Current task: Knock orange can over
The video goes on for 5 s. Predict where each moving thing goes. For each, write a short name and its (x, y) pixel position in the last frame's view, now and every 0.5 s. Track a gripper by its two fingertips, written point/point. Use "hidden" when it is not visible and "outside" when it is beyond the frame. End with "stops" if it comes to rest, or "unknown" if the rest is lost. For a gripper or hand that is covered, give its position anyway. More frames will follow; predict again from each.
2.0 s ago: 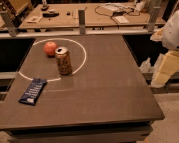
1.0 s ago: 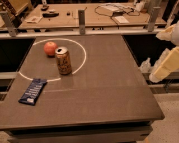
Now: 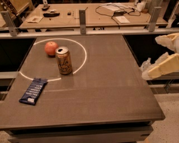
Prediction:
robot gripper: (156, 39)/(143, 76) (148, 42)/(137, 78) (139, 45)/(131, 80) (130, 47)/(123, 81) (122, 45)/(115, 80) (108, 46)/(100, 79) (97, 47)/(88, 78) (88, 48)/(80, 78) (85, 49)/(75, 77) (81, 50)/(71, 76) (78, 49)/(66, 74)

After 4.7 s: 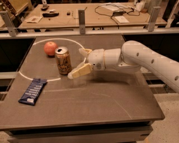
orange soda can: (63, 61) (63, 61) (63, 61) (63, 61) (63, 61) (63, 61) (63, 61) (64, 60) (65, 58) (66, 50) (67, 46)
robot gripper: (80, 50)/(69, 76) (77, 48)/(65, 74) (73, 47)/(60, 74) (72, 48)/(59, 74) (70, 50)/(56, 74) (66, 50)/(53, 72) (63, 50)/(50, 71) (59, 50)/(51, 66) (58, 49)/(52, 64) (57, 44)/(56, 62) (57, 42)/(61, 62)

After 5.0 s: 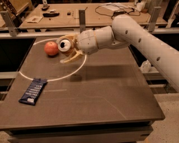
orange soda can: (67, 46) (72, 50) (77, 57) (80, 63) (84, 70) (84, 71) (83, 71) (85, 72) (88, 71) (91, 70) (93, 70)
robot gripper: (57, 42)/(61, 62) (61, 46)/(70, 66) (65, 53)/(76, 71) (69, 60)/(81, 77) (73, 66)/(86, 83) (73, 67)/(86, 83) (73, 68)/(87, 83) (74, 69)/(90, 81) (76, 69)/(93, 80) (79, 70)/(97, 78) (80, 70)/(98, 77)

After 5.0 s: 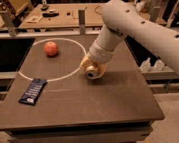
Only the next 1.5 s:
orange soda can: (93, 70) (93, 70) (95, 71) (99, 74)
robot gripper: (80, 70)/(98, 77) (80, 70)/(100, 78) (77, 68)/(103, 78) (76, 63)/(111, 79)

